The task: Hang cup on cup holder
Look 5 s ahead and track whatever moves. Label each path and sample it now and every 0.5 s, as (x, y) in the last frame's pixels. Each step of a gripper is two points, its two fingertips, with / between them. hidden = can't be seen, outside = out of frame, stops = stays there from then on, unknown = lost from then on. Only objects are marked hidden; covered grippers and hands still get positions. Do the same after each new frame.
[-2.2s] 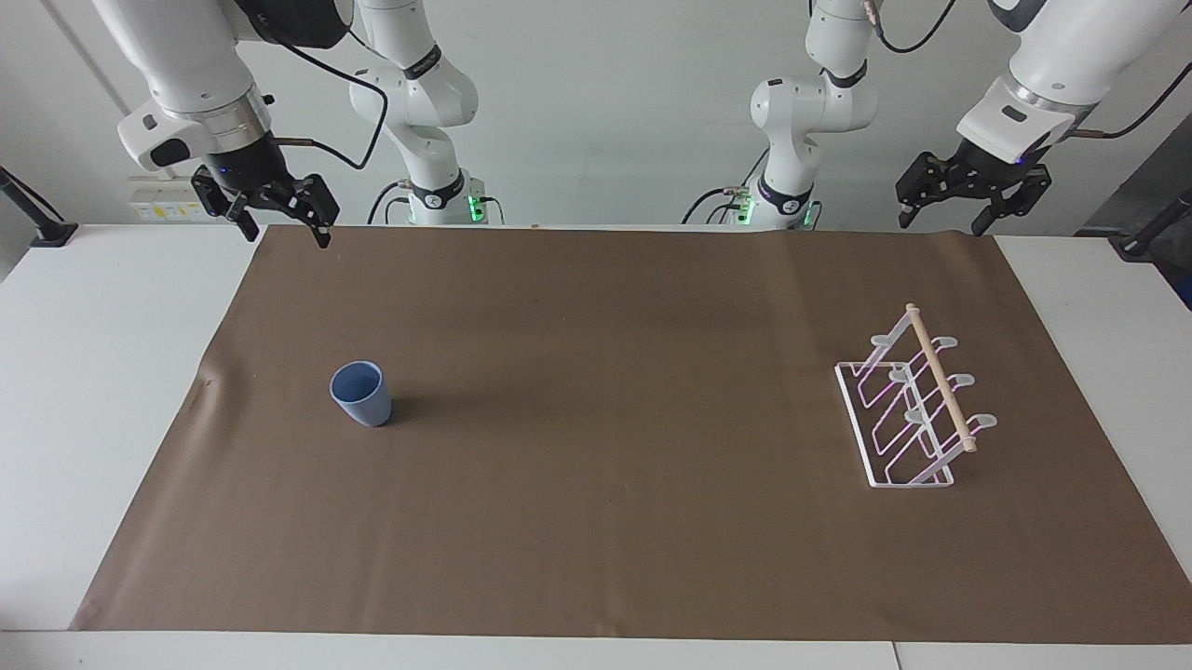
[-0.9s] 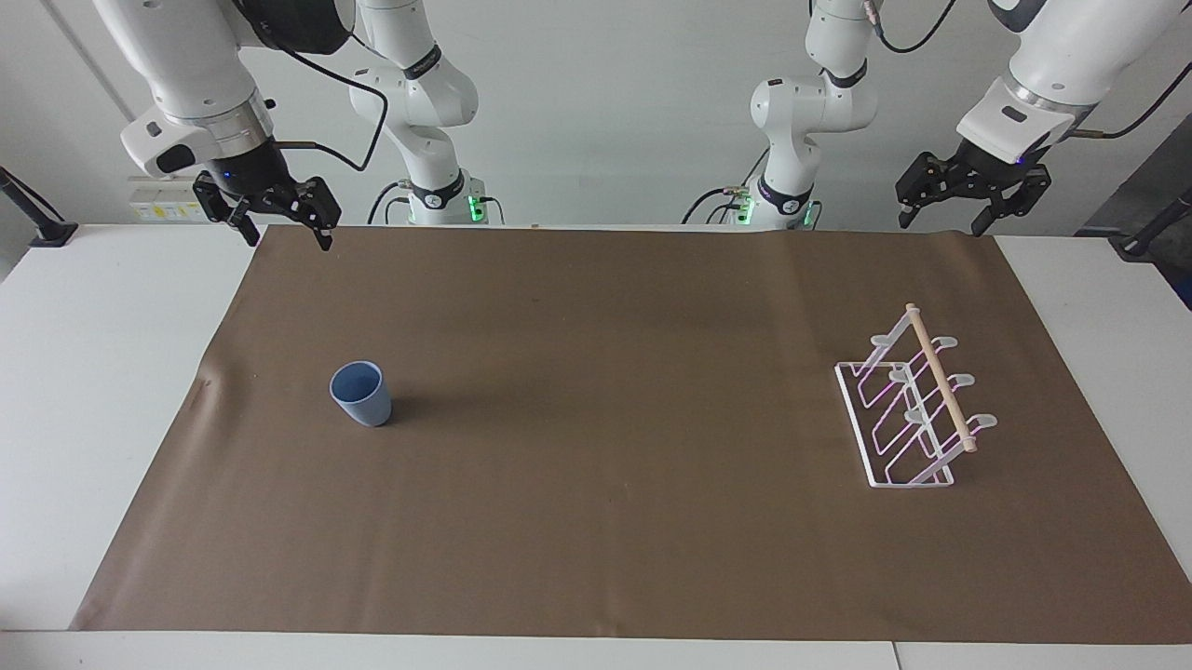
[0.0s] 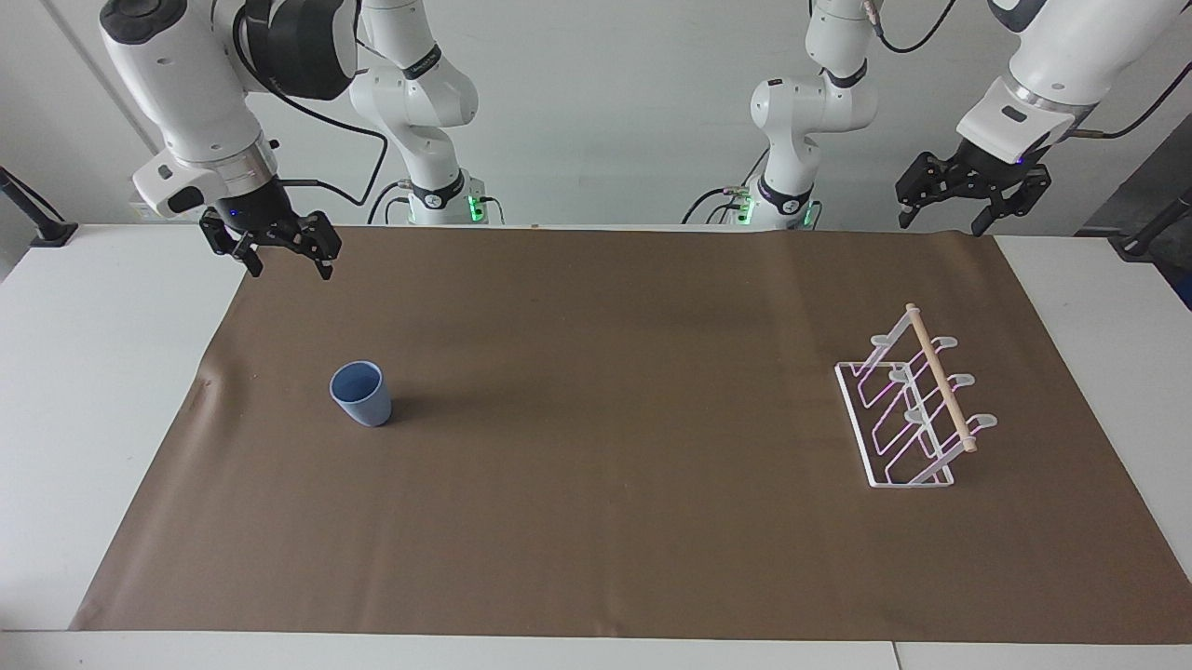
blue cup: (361, 393) (361, 393) (361, 393) (361, 393) (361, 393) (363, 394) (367, 395) (387, 380) (451, 322) (496, 268) (528, 226)
robot's left gripper: (909, 223)/(977, 229) (909, 223)/(977, 229) (909, 223)/(977, 229) (909, 223)/(977, 229) (909, 223)/(977, 229) (909, 223)/(977, 229) (909, 223)/(977, 229) (909, 223)/(977, 229) (908, 223)/(976, 229) (844, 219)/(903, 224) (795, 213)/(825, 210)
robot's right gripper: (260, 271)/(325, 274) (275, 353)/(337, 354) (297, 389)/(356, 387) (303, 392)/(359, 390) (319, 395)/(352, 393) (335, 395)/(338, 395) (344, 392)/(347, 391) (367, 371)/(370, 370) (423, 325)/(425, 324) (469, 280)/(471, 278) (502, 248)/(503, 245)

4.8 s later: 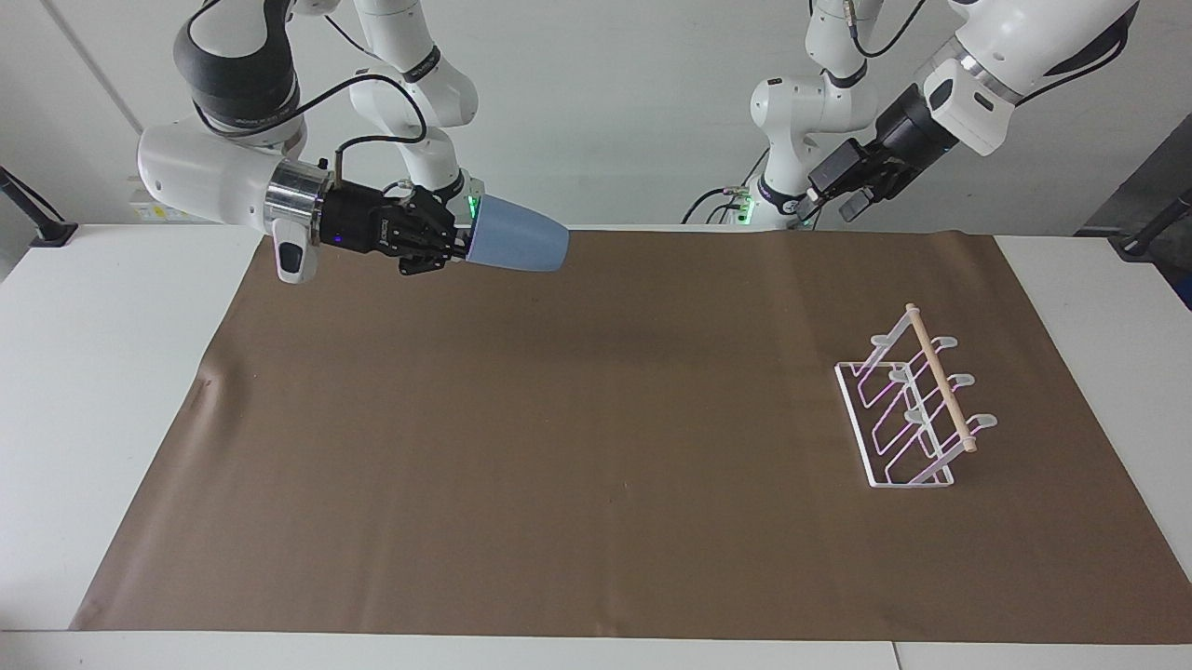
blue cup: (514, 234) (553, 211) (597, 204) (626, 207) (624, 208) (624, 208) (624, 208) (623, 209) (620, 210) (619, 213) (614, 221)
robot's left gripper: (805, 214)/(848, 216) (761, 214)/(775, 199) (719, 236)/(714, 195) (698, 232)/(684, 181) (693, 244)/(670, 189) (661, 239)/(641, 187) (654, 238)/(635, 186) (646, 234)/(627, 187) (641, 235)/(623, 192) stops
robot's right gripper: (486, 255)/(487, 252) (541, 227)/(541, 225) (594, 226)/(594, 223) (598, 231)/(598, 228) (598, 231)/(598, 228) (598, 231)/(598, 228) (598, 231)/(598, 228) (597, 231)/(598, 228) (594, 233)/(594, 231) (594, 234)/(594, 232) (593, 243)/(593, 223)

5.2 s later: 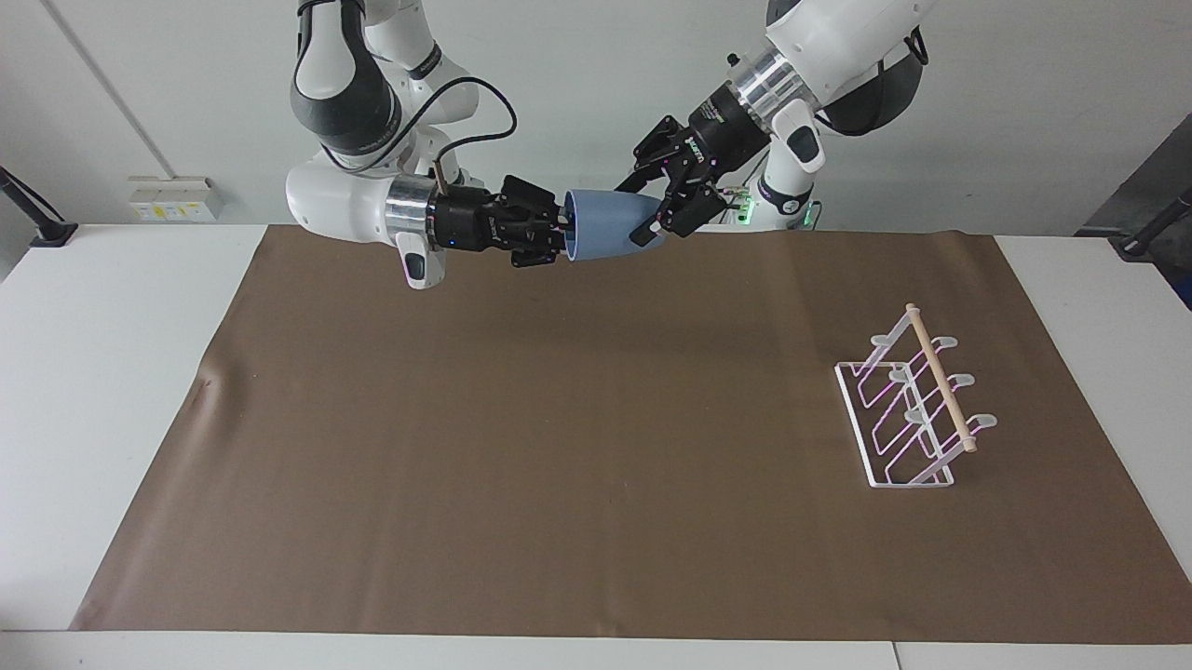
blue cup: (613, 223) (613, 223) (613, 225) (615, 227) (615, 227) (616, 231) (625, 241) (662, 265) (725, 292) (800, 312) (864, 322)
robot's left gripper: (637, 239)/(621, 200) (637, 239)/(621, 200) (637, 240)/(621, 201) (638, 242)/(621, 204) (638, 243)/(621, 204) (639, 244)/(622, 205) (652, 260)/(637, 223) (695, 284)/(682, 253) (745, 305)/(739, 276) (821, 320)/(814, 290) (875, 327)/(872, 297)
robot's right gripper: (593, 243)/(593, 223) (592, 243)/(592, 223) (591, 244)/(591, 224) (585, 248)/(585, 224) (572, 256)/(572, 232) (505, 273)/(509, 248) (405, 299)/(418, 276) (320, 333)/(353, 317) (271, 332)/(330, 319) (319, 317)/(381, 312) (297, 260)/(363, 256)

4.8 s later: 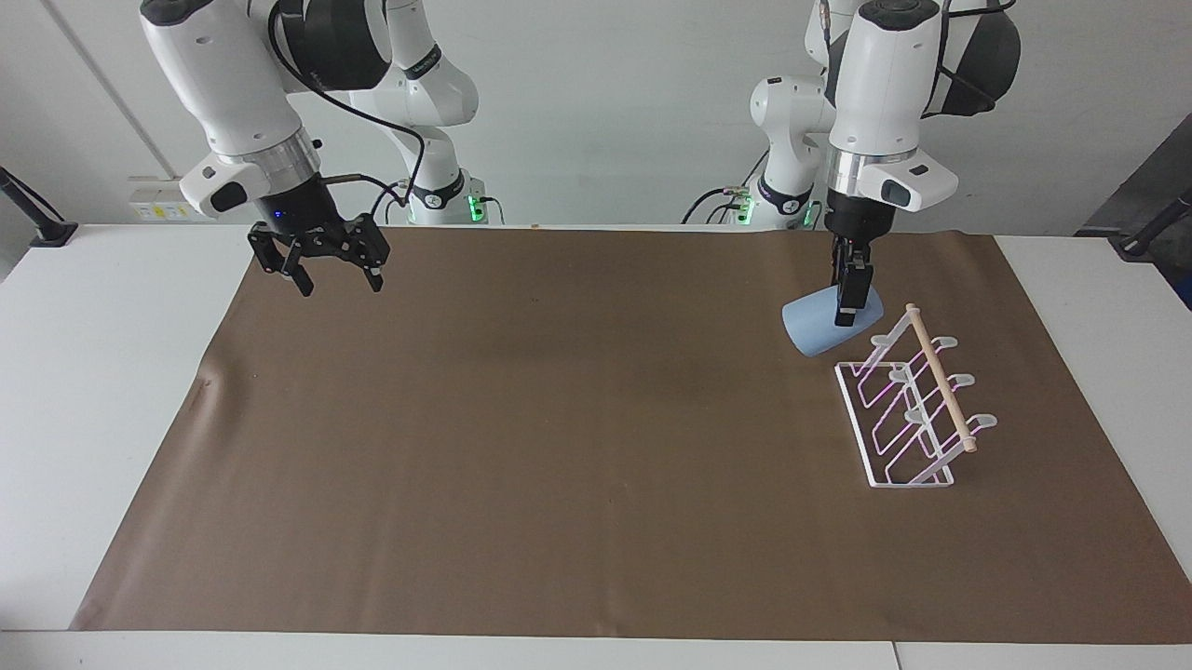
blue cup: (831, 318) (896, 326) (920, 334) (924, 357) (927, 357) (932, 364) (932, 390) (938, 403) (931, 408) (925, 413) (922, 415)
robot's left gripper: (846, 323)/(841, 294) (909, 332)/(908, 302) (930, 361)/(936, 327) (930, 366)/(938, 332) (931, 365)/(940, 331) (939, 369)/(950, 334) (928, 400)/(945, 366) (941, 414)/(957, 380) (927, 419)/(945, 387) stops
robot's right gripper: (312, 291)/(376, 287) (267, 232)/(337, 233) (247, 229)/(316, 234) stops

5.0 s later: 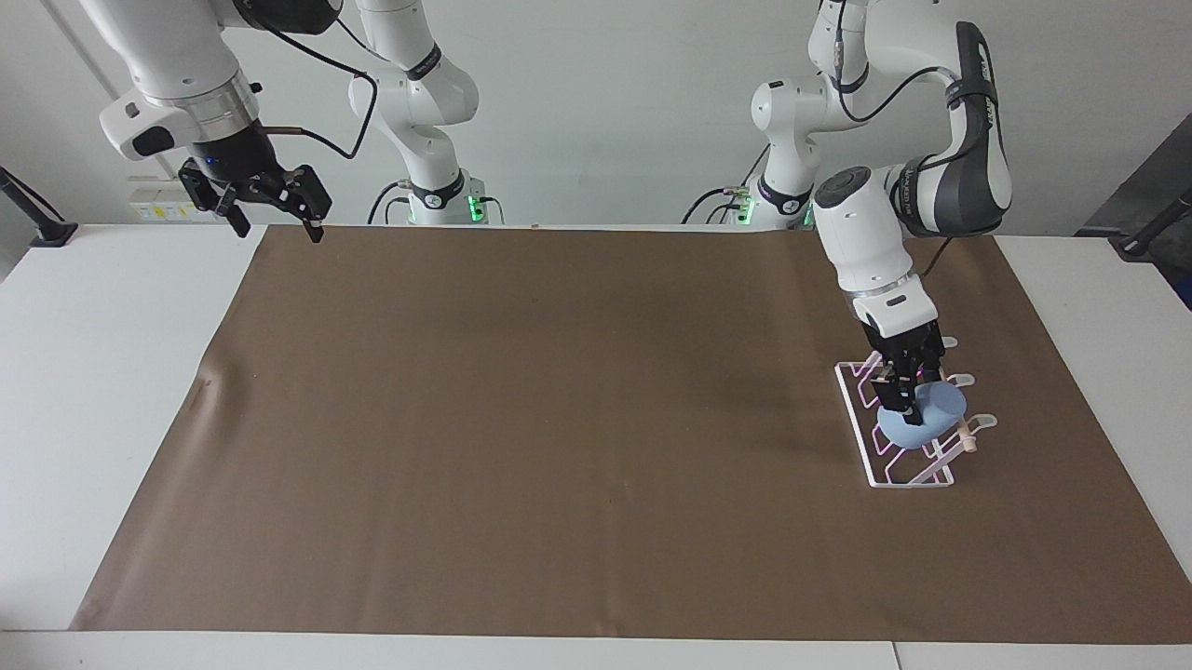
blue cup: (922, 415) (920, 415) (899, 427) stops
robot's left gripper: (920, 423)/(940, 392) (919, 423)/(937, 393) (917, 421)/(938, 385) (917, 413)/(942, 372) (908, 365)/(937, 328) (899, 315)/(949, 284) (886, 273)/(947, 256) (901, 250)/(967, 246) (910, 239)/(976, 239) stops

